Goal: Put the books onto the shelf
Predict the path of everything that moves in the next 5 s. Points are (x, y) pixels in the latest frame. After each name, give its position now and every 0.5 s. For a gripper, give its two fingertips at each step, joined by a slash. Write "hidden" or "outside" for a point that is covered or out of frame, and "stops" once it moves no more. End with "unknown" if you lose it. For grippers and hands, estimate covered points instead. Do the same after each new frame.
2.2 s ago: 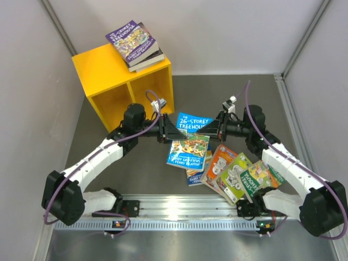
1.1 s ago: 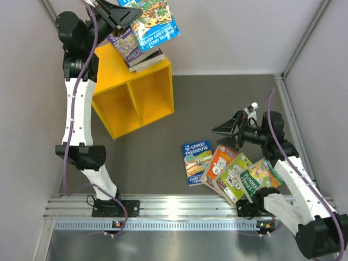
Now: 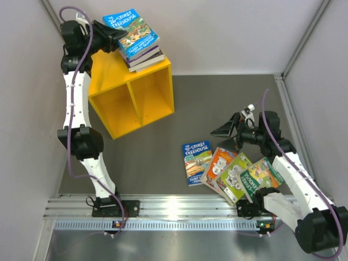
dark blue 91-Storey Treehouse book: (198, 163) (198, 163) (198, 163) (198, 163) (198, 163) (198, 163) (198, 163) (199, 163) (197, 159) (187, 143) (185, 135)
robot's left gripper: (126, 37)/(126, 33) (121, 41)/(127, 27) (108, 40)/(121, 29) (93, 44)/(109, 33) (137, 91)/(156, 86) (143, 140)/(161, 134) (164, 161)/(180, 155) (185, 159)/(197, 151) (185, 157)/(197, 148) (171, 127)/(184, 124) (170, 131)/(178, 130)
robot's right gripper: (211, 133)/(217, 144) (211, 133)/(217, 144) (211, 133)/(217, 144) (211, 134)/(219, 145) (213, 137)/(228, 144) (203, 145)/(219, 149) (201, 147)/(217, 150) (198, 150)/(208, 152) (203, 151)/(205, 151) (193, 127)/(195, 128) (197, 122)/(198, 123)

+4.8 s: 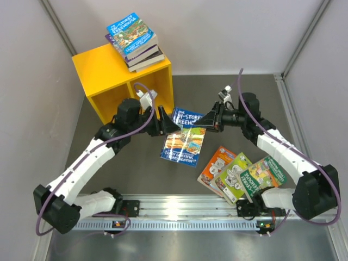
dark blue 91-Storey Treehouse book: (184, 136) (186, 131) (182, 133) (178, 135) (178, 137) (181, 138) (184, 139) (184, 140) (184, 140) (191, 133) (191, 126)
robot's left gripper: (172, 130)/(180, 128) (170, 138)/(177, 137) (178, 134)/(182, 133) (167, 136)/(172, 136) (174, 140)/(179, 140) (172, 139)/(177, 139) (181, 142)/(186, 142) (182, 146)/(187, 146) (181, 146)/(200, 149) (167, 123)/(185, 122) (176, 126)/(186, 119)
robot's right gripper: (195, 124)/(196, 125) (198, 119)/(198, 120) (199, 120)/(199, 121) (200, 111)/(212, 119) (177, 131)/(191, 139) (175, 135)/(190, 144) (178, 119)/(190, 130) (176, 131)/(186, 136) (179, 136)/(183, 137) (198, 119)/(201, 121) (201, 109)/(201, 112)

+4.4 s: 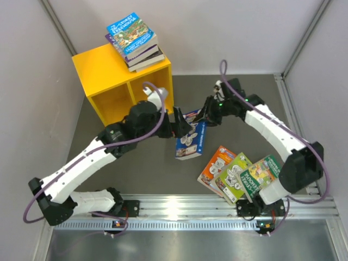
dark blue 91-Storey Treehouse book: (191, 134) (191, 127) (192, 120) (191, 119) (185, 116) (173, 110) (161, 104) (153, 101) (155, 101) (150, 99) (152, 101)
robot's left gripper: (173, 127)/(191, 127) (173, 127)/(184, 121) (188, 117)/(189, 115) (185, 117)/(187, 116) (182, 119)/(184, 117) (141, 116)/(158, 108) (124, 129)/(142, 120) (114, 135)/(133, 127) (103, 140)/(122, 132) (96, 145)/(115, 136) (94, 150)/(112, 140)
robot's right gripper: (193, 123)/(197, 125) (201, 109)/(202, 112) (201, 105)/(200, 108) (201, 105)/(200, 111) (196, 110)/(197, 114) (193, 113)/(195, 115) (172, 106)/(175, 107) (155, 97)/(158, 96) (155, 98)/(158, 98) (149, 98)/(152, 98) (151, 99)/(154, 100)

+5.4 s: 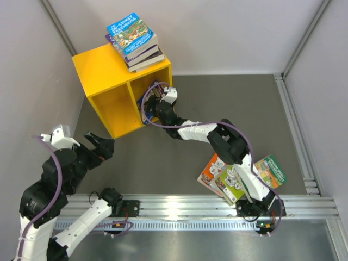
lime green book: (235, 178) (235, 178) (235, 178) (235, 178) (235, 178) (233, 176) (227, 172) (219, 166) (211, 160) stops
robot's left gripper: (95, 149)/(113, 139) (94, 149)/(111, 139) (114, 144)/(132, 136) (181, 149)/(199, 150) (212, 168)/(228, 171) (223, 174)/(228, 177) (221, 171)/(223, 172) (193, 160)/(195, 160) (199, 163)/(201, 161) stops
robot's right gripper: (145, 104)/(159, 105) (151, 113)/(167, 114) (167, 112)/(185, 111) (222, 122)/(241, 130) (227, 155)/(246, 162) (237, 158)/(256, 165) (234, 152)/(251, 162) (218, 135)/(229, 147) (216, 144)/(229, 155) (219, 154)/(233, 165) (214, 152)/(221, 159)

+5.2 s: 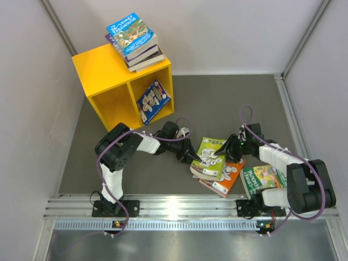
lime green book: (209, 159) (211, 150) (193, 129) (176, 114) (160, 103) (153, 95) (152, 97) (153, 99) stops
robot's left gripper: (199, 163)/(201, 161) (196, 157)/(204, 152) (141, 129)/(157, 120) (122, 137)/(142, 129) (117, 140)/(138, 135) (116, 148)/(137, 147) (112, 153)/(133, 152) (109, 158)/(130, 155) (108, 159)/(129, 155) (109, 159)/(130, 155) (149, 157)/(167, 155)
robot's right gripper: (215, 154)/(219, 158) (216, 148)/(218, 150) (204, 126)/(207, 128) (169, 104)/(171, 105) (153, 95)/(156, 95) (156, 87)/(159, 89) (152, 95)/(156, 97) (153, 97)/(156, 99) (145, 99)/(158, 106) (155, 107)/(173, 113) (210, 129)/(229, 136)

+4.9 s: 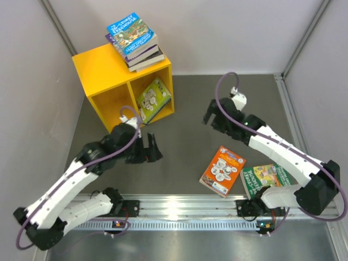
orange book: (222, 172) (222, 172) (220, 171) (220, 170) (220, 169) (219, 168) (215, 167) (211, 166) (200, 153) (181, 129) (162, 105)
robot's left gripper: (143, 158)/(161, 156) (179, 161)/(196, 163) (190, 164)/(208, 165) (208, 182)/(209, 182) (210, 181)/(211, 181) (214, 173)/(215, 172) (210, 177)/(211, 176) (198, 182)/(200, 182) (184, 157)/(201, 161) (129, 124)/(152, 123) (90, 135)/(112, 129)
robot's right gripper: (205, 119)/(223, 127) (227, 167)/(245, 174) (219, 174)/(236, 184) (218, 170)/(235, 181) (221, 162)/(237, 173) (218, 157)/(231, 167) (220, 157)/(223, 159) (215, 164)/(217, 165) (214, 149)/(216, 151) (186, 110)/(188, 112) (159, 90)/(162, 92)

